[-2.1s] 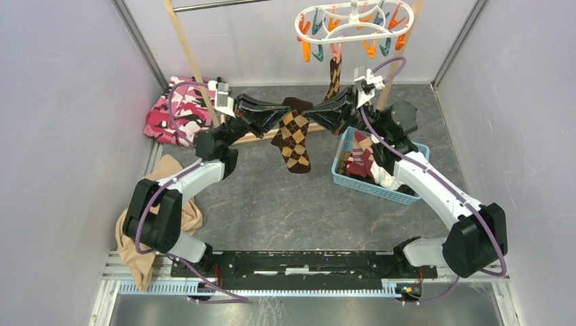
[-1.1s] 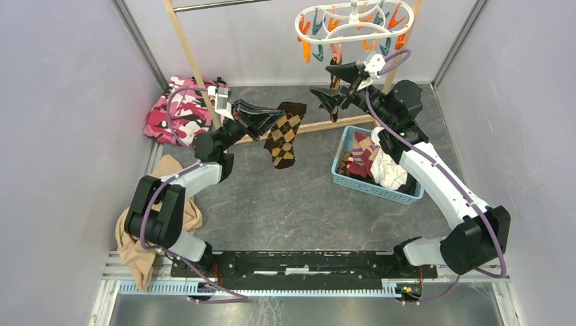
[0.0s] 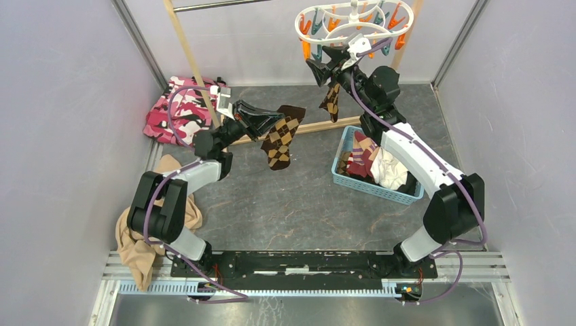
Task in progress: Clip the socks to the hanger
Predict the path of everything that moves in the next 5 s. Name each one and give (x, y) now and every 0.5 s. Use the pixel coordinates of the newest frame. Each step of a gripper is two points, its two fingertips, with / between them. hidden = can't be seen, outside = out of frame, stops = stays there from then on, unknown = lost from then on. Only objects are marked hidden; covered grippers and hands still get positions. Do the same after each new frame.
brown argyle sock: (282, 136) (282, 136) (282, 135) (285, 124) (288, 114) (291, 103) (296, 101) (292, 104) (290, 111) (301, 106) (302, 98)
white round clip hanger: (354, 25) (354, 25) (355, 25) (350, 25) (345, 25) (340, 24) stops
robot's left gripper: (284, 113)/(284, 113) (285, 113)/(285, 113) (285, 112)/(285, 112) (285, 110)/(285, 110) (291, 89)/(291, 89) (297, 78)/(297, 78) (301, 75)/(301, 75) (298, 81)/(298, 81) (290, 83)/(290, 83) (304, 81)/(304, 81) (309, 77)/(309, 77)

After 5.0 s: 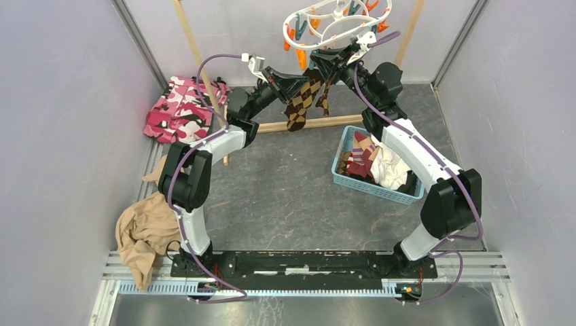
brown argyle sock: (302, 98) (302, 100) (304, 102) (304, 98) (305, 99) (305, 99) (306, 98) (318, 95) (317, 95) (320, 94) (323, 94)
robot's left gripper: (309, 77)/(309, 77) (305, 73)/(305, 73) (306, 74)/(306, 74) (304, 72)/(304, 72) (305, 71)/(305, 71) (304, 69)/(304, 69) (305, 70)/(305, 70) (298, 79)/(299, 81) (281, 78)/(288, 83) (268, 90)/(282, 101) (261, 104)/(277, 112)
robot's right gripper: (313, 53)/(316, 51) (314, 53)/(317, 51) (314, 53)/(317, 50) (315, 52)/(318, 50) (315, 53)/(318, 50) (314, 53)/(318, 50) (310, 57)/(322, 46) (312, 68)/(333, 51) (322, 85)/(343, 66) (344, 105)/(368, 91) (373, 130)/(399, 130)

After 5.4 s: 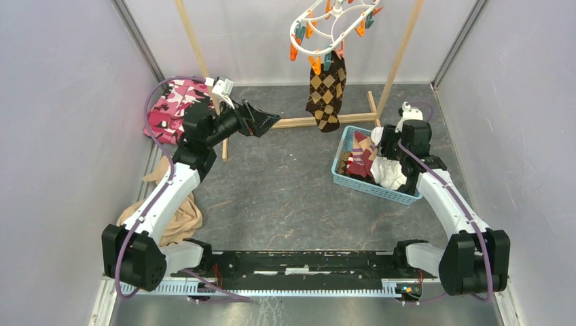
white sock: (385, 162) (385, 162) (385, 162) (385, 162) (385, 162) (385, 162) (385, 162) (384, 159) (383, 157) (385, 152) (384, 135)
robot's right gripper: (379, 146)/(393, 147) (381, 151)/(387, 152) (380, 145)/(389, 145) (373, 140)/(382, 140) (370, 126)/(381, 127) (371, 134)/(380, 134) (383, 129)/(383, 129) (384, 147)/(393, 147) (388, 149)/(389, 150) (396, 130)/(396, 130) (396, 102)/(396, 102)

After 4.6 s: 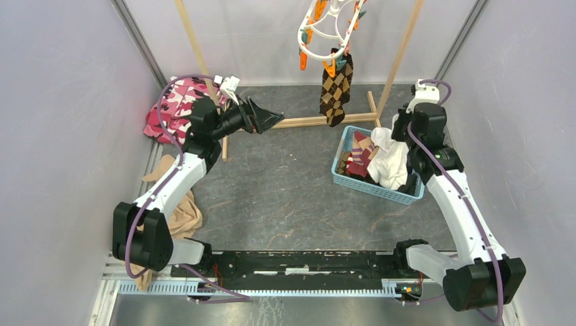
white sock: (386, 150) (383, 129) (337, 119) (314, 125) (299, 127) (289, 126) (269, 122) (275, 124) (279, 125) (281, 129) (282, 133)
robot's left gripper: (272, 113)/(283, 116) (273, 113)/(282, 120) (290, 122)/(297, 143) (292, 118)/(306, 142) (300, 118)/(310, 131) (303, 124)/(303, 124) (272, 121)/(272, 121) (275, 118)/(275, 118) (275, 117)/(275, 117) (277, 118)/(277, 118) (279, 125)/(279, 125)
robot's right gripper: (398, 122)/(398, 122) (389, 98)/(389, 98) (341, 102)/(341, 102) (312, 111)/(312, 111) (305, 113)/(305, 113) (300, 118)/(309, 110) (304, 134)/(319, 118) (300, 151)/(312, 135) (290, 147)/(297, 135) (291, 142)/(300, 122) (292, 133)/(297, 112)

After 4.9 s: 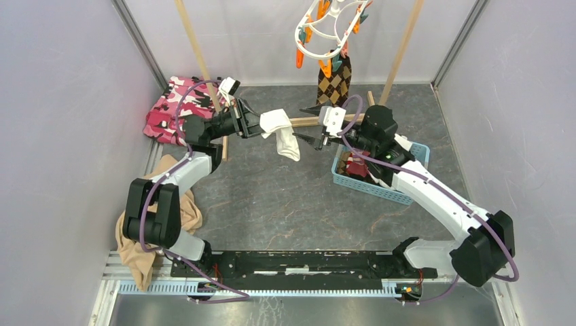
white sock: (282, 132) (284, 134) (285, 135) (302, 135) (337, 134) (328, 142) (317, 149) stops
robot's left gripper: (278, 124)/(278, 124) (282, 126)/(282, 126) (283, 126)/(283, 126) (286, 130)/(283, 132) (277, 120)/(285, 143) (301, 126)/(309, 149) (304, 120)/(313, 140) (307, 119)/(315, 139) (318, 124)/(323, 136) (318, 124)/(321, 129) (309, 121)/(323, 145)
robot's right gripper: (293, 134)/(299, 111) (287, 131)/(291, 113) (287, 124)/(289, 117) (298, 118)/(298, 118) (332, 117)/(332, 117) (326, 123)/(326, 123) stops

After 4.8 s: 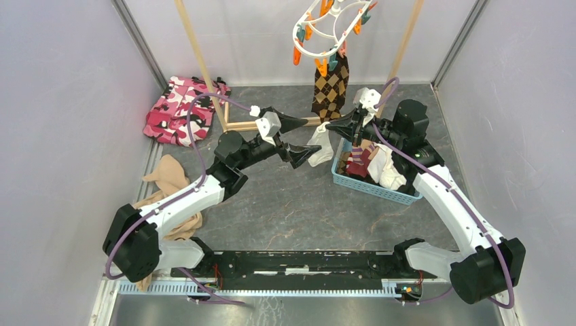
white sock: (320, 146) (320, 146) (317, 147) (314, 144) (311, 141) (312, 139) (312, 139) (320, 135) (331, 131) stops
robot's left gripper: (308, 121)/(320, 144) (316, 122)/(331, 140) (317, 123)/(320, 125) (316, 125)/(316, 125) (311, 119)/(311, 119) (310, 117)/(310, 117) (309, 115)/(309, 115) (289, 105)/(306, 121) (285, 81)/(298, 85) (301, 76)/(314, 77) (311, 70)/(324, 71)
robot's right gripper: (326, 125)/(326, 125) (326, 122)/(326, 122) (327, 124)/(327, 124) (326, 125)/(327, 123) (321, 129)/(328, 114) (315, 127)/(319, 114) (317, 119)/(318, 116) (323, 113)/(323, 113) (331, 114)/(331, 114) stops

